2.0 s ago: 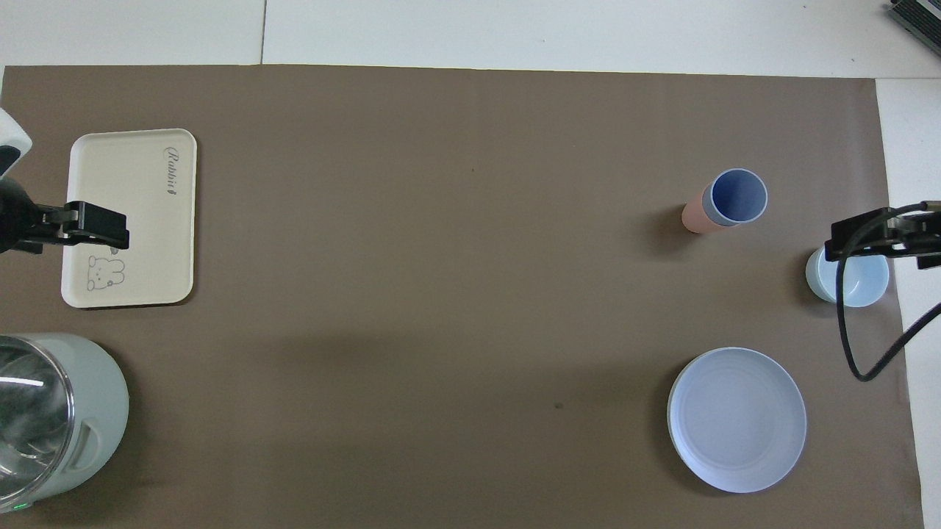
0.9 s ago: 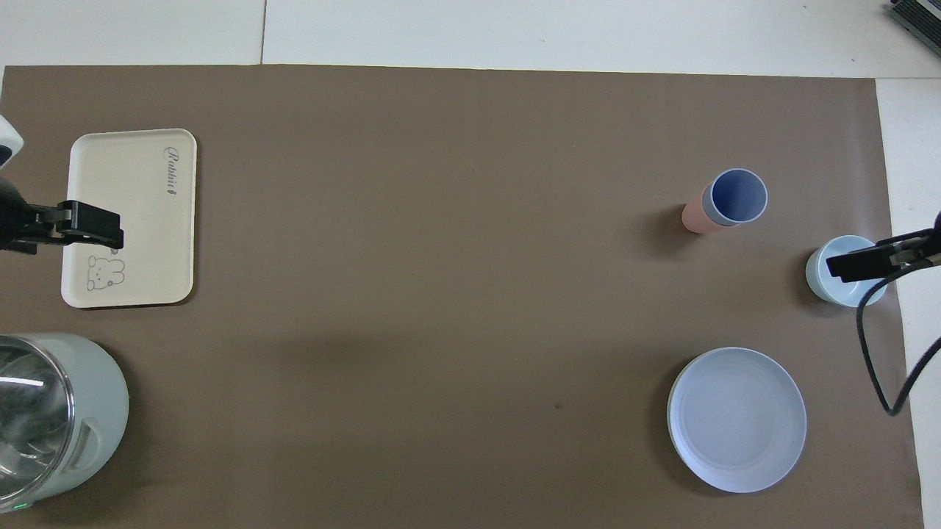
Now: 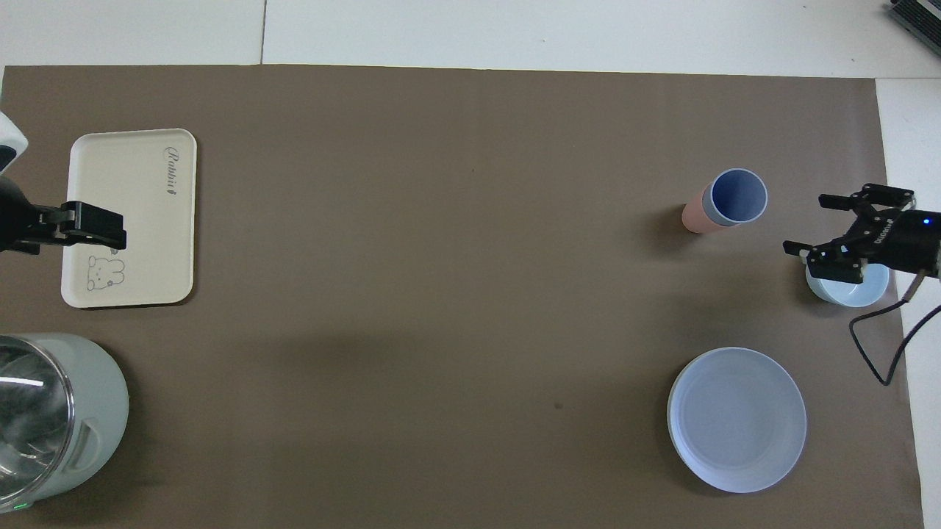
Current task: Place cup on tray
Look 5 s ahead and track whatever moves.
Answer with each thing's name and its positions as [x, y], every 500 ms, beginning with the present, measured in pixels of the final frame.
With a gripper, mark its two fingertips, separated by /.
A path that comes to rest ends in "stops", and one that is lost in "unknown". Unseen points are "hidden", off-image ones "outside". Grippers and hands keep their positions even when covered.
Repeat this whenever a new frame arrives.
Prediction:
blue cup: [728, 203] [728, 203] [728, 203] [727, 202] [721, 192] [731, 175] [709, 159] [567, 195] [502, 223] [484, 229] [483, 228]
pink cup: [718, 207] [718, 207] [718, 207] [717, 207] [713, 201] [725, 187] [706, 179] [583, 217] hidden hidden hidden
robot's left gripper: [117, 237]/[35, 242] [117, 237]/[35, 243] [118, 238]/[36, 243] [121, 238]/[39, 244] [126, 233]/[45, 238] [134, 230]/[55, 238] [195, 212]/[131, 232] [313, 174]/[264, 209] [428, 161]/[388, 199] [463, 206]/[420, 237] [455, 235]/[443, 243]
robot's right gripper: [818, 201]/[785, 243] [759, 198]/[730, 236] [732, 195]/[704, 232] [725, 187]/[697, 223] [713, 179]/[688, 211] [722, 165]/[696, 198] [709, 153]/[679, 190] [587, 179]/[552, 225] [524, 210]/[491, 261] [513, 213]/[480, 264] [512, 213]/[480, 264]

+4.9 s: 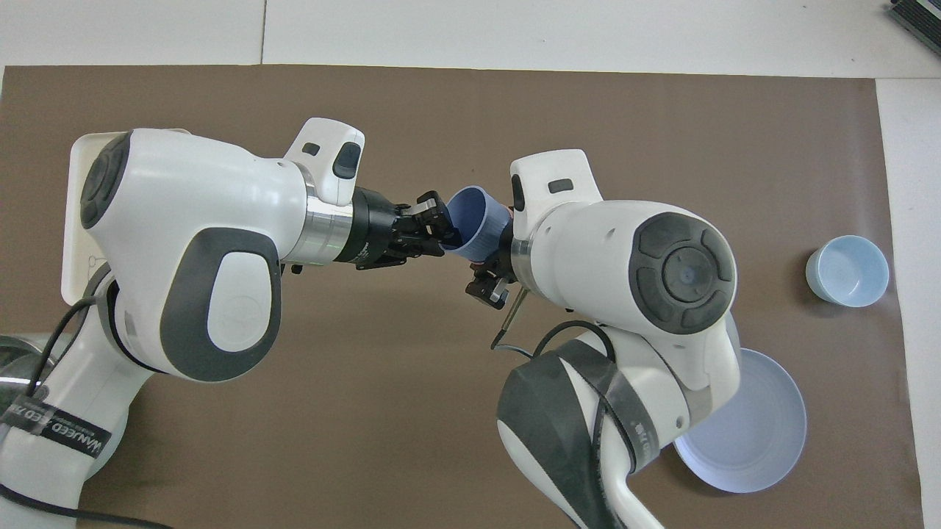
blue cup: [484, 228] [481, 227] [379, 187] [197, 167] [83, 204] [60, 229] [78, 232] stops
pink cup: hidden hidden [578, 195] [644, 168] [716, 149] [731, 165] [724, 196] [726, 201] [722, 209] stops
robot's left gripper: [458, 232]/[439, 244] [448, 231]/[445, 233] [345, 161]/[342, 164] [157, 156]/[153, 157] [8, 211]/[4, 211] [27, 230]/[24, 231] [42, 226]/[39, 226] [53, 224]/[42, 225] [61, 207]/[16, 213] [29, 186]/outside [56, 213]/outside
robot's right gripper: [513, 213]/[480, 263] [509, 214]/[476, 264] [529, 199]/[494, 247] [652, 133]/[615, 175] [731, 128]/[701, 163] [726, 154]/[704, 190] [720, 172]/[703, 209] [722, 177]/[705, 214] [722, 180]/[704, 223] [748, 168]/[730, 214] [798, 181]/[770, 222]

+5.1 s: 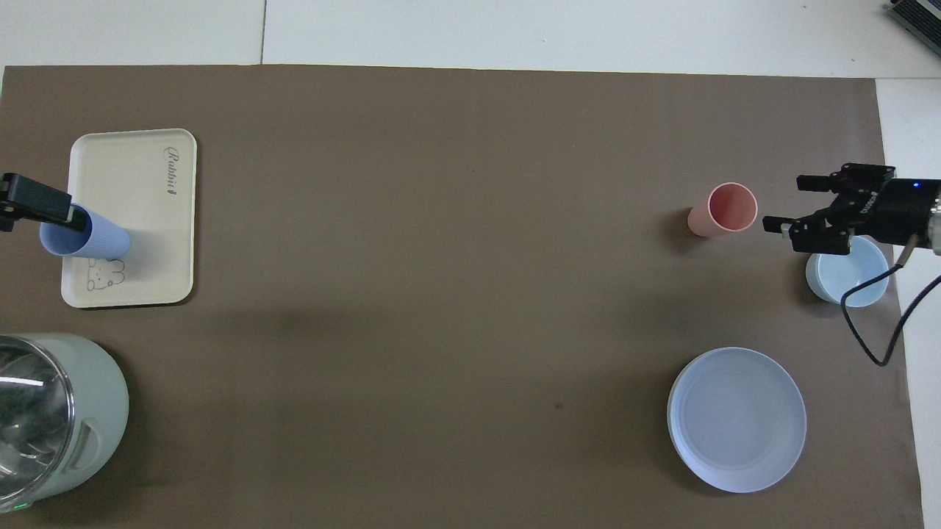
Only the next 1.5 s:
robot's left gripper: [72, 218]/[4, 219] [92, 242]/[13, 234] [90, 237]/[5, 234] [98, 219]/[14, 219]
robot's right gripper: [797, 182]/[765, 221] [781, 207]/[723, 226] [832, 236]/[758, 237] [937, 268]/[847, 265]

